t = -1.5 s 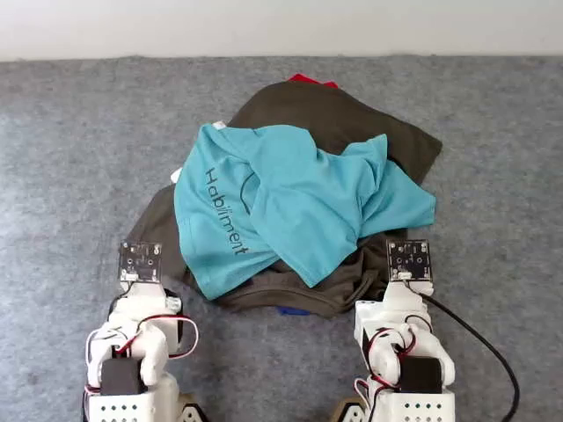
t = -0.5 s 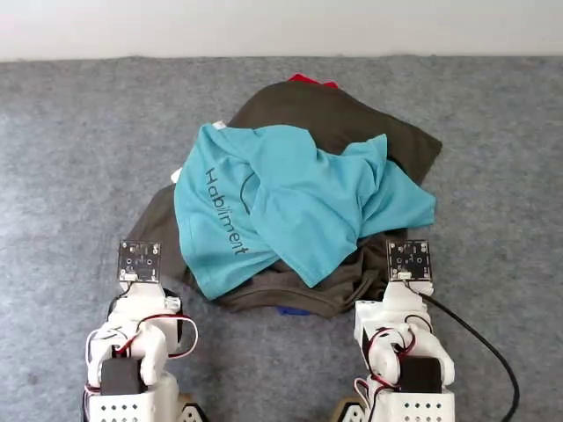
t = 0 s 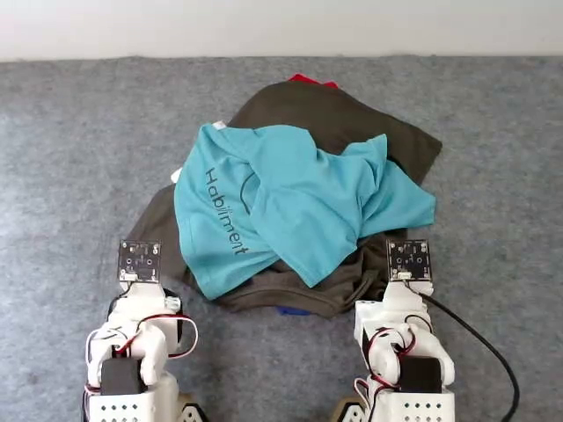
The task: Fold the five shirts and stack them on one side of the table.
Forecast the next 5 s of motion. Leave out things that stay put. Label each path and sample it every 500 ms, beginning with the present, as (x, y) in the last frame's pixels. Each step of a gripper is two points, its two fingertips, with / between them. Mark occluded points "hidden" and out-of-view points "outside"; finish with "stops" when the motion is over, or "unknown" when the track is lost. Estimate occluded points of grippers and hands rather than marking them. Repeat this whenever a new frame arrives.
turquoise shirt with lettering: (287, 204) (287, 204) (287, 204) (287, 204) (287, 204) (291, 201) (224, 188) (165, 188) (119, 209) (73, 230) (63, 235)
dark brown shirt: (289, 202) (289, 202) (289, 202) (289, 202) (289, 202) (290, 200) (236, 200) (178, 211) (111, 237) (45, 263) (32, 268)
left gripper: (159, 307)/(166, 307) (157, 296)/(172, 302) (156, 285)/(177, 298) (189, 256)/(229, 288) (208, 247)/(251, 288) (237, 258)/(244, 265) (132, 208)/(140, 212) (65, 176)/(80, 178) (54, 170)/(87, 172) (44, 165)/(94, 166) (112, 174)/(160, 183)

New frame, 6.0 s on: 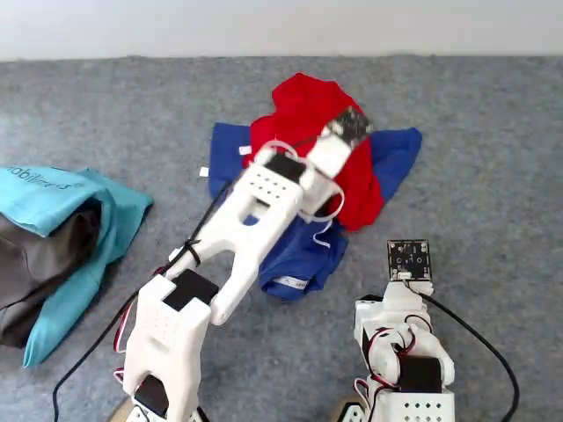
red shirt: (316, 156) (311, 162) (307, 168) (304, 172) (304, 172) (304, 171) (303, 170) (299, 163) (294, 157) stops
royal blue shirt with white print: (301, 195) (295, 200) (288, 205) (283, 209) (283, 209) (283, 209) (282, 209) stops
left gripper: (288, 197)/(323, 228) (280, 202)/(312, 231) (273, 207)/(302, 235) (266, 208)/(294, 235) (266, 195)/(297, 223) (266, 182)/(300, 212) (267, 185)/(296, 211) (271, 187)/(279, 194) (271, 171)/(280, 179) (271, 181)/(283, 192) (265, 177)/(277, 187)

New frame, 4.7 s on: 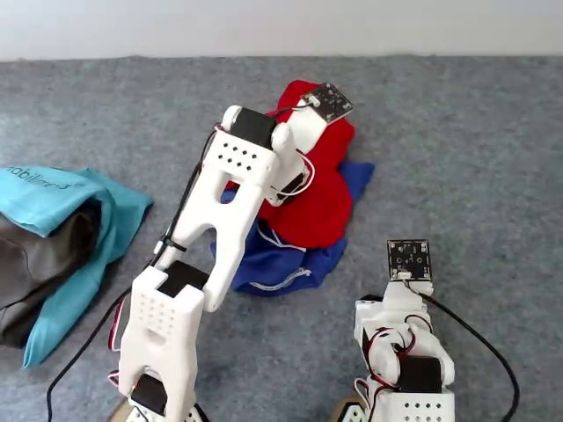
red shirt: (298, 166) (292, 158) (285, 149) (187, 191) (66, 246) (68, 251) stops
left gripper: (271, 186)/(284, 197) (262, 171)/(273, 181) (253, 157)/(261, 164) outside outside outside outside outside (304, 225)/(338, 258) (313, 239)/(345, 273) (314, 248)/(326, 260)

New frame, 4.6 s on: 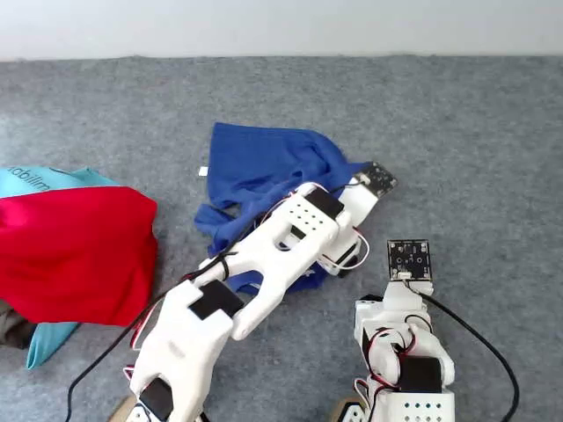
royal blue shirt with white print: (279, 207) (278, 207) (276, 207) (274, 207) (273, 207) (266, 213) (259, 219) (252, 226) (254, 222) (252, 226) (248, 238)
left gripper: (311, 240)/(343, 275) (315, 250)/(322, 257) (289, 227)/(296, 234) (262, 205)/(270, 212) (236, 182)/(244, 189) (237, 199)/(254, 215) (239, 215)/(265, 241) (240, 232)/(275, 267) (244, 234)/(256, 247) (221, 284)/(228, 291) (216, 290)/(223, 297)

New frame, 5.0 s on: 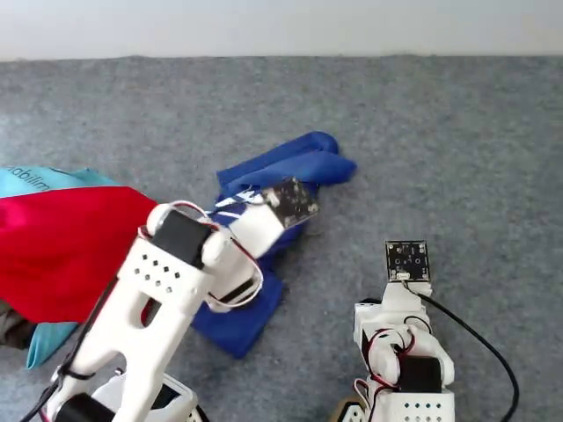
royal blue shirt with white print: (248, 238) (248, 238) (245, 238) (245, 238) (245, 238) (245, 238) (245, 234) (240, 218) (235, 199) (251, 181) (273, 163)
left gripper: (216, 290)/(223, 297) (182, 280)/(190, 288) (148, 273)/(158, 282) (175, 290)/(197, 311) (201, 307)/(235, 340) (207, 319)/(240, 355) (220, 323)/(232, 335) (215, 249)/(222, 255) (204, 156)/(212, 162) (234, 79)/(244, 89) (274, 7)/(286, 22)
right gripper: (377, 309)/(384, 309) (377, 309)/(384, 309) (377, 309)/(384, 309) (377, 309)/(384, 309) (377, 309)/(384, 309) (377, 309)/(384, 309) (377, 309)/(384, 309) (377, 298)/(389, 289) (377, 284)/(396, 265) (378, 288)/(399, 268) (379, 296)/(403, 278)

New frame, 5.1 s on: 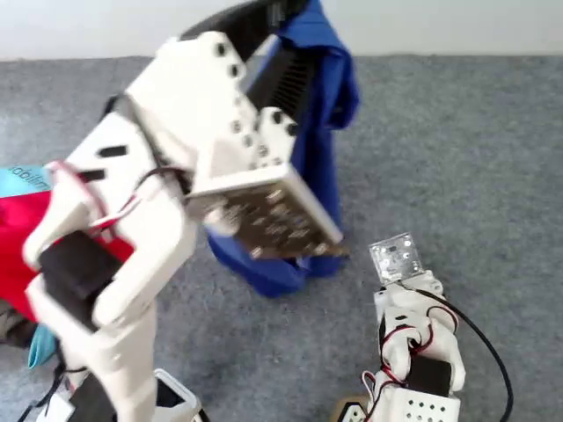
royal blue shirt with white print: (287, 176) (291, 259) (271, 256) (262, 255) (251, 255) (233, 257) (231, 259) (231, 259) (229, 258) (226, 255) (194, 223)
left gripper: (297, 7)/(308, 24) (242, 181)/(251, 188) (155, 223)/(163, 229) (127, 231)/(135, 237) (115, 231)/(123, 236) (96, 248)/(104, 253) (92, 254)/(100, 258) (92, 254)/(100, 258) (92, 254)/(100, 258) (92, 254)/(100, 258) (49, 194)/(57, 199)
right gripper: (385, 296)/(410, 280) (389, 298)/(416, 281) (361, 297)/(390, 273) (334, 285)/(364, 255) (317, 255)/(347, 225) (312, 233)/(341, 203) (323, 264)/(344, 230) (305, 287)/(321, 257) (309, 278)/(314, 271) (326, 251)/(332, 244) (354, 174)/(361, 166)

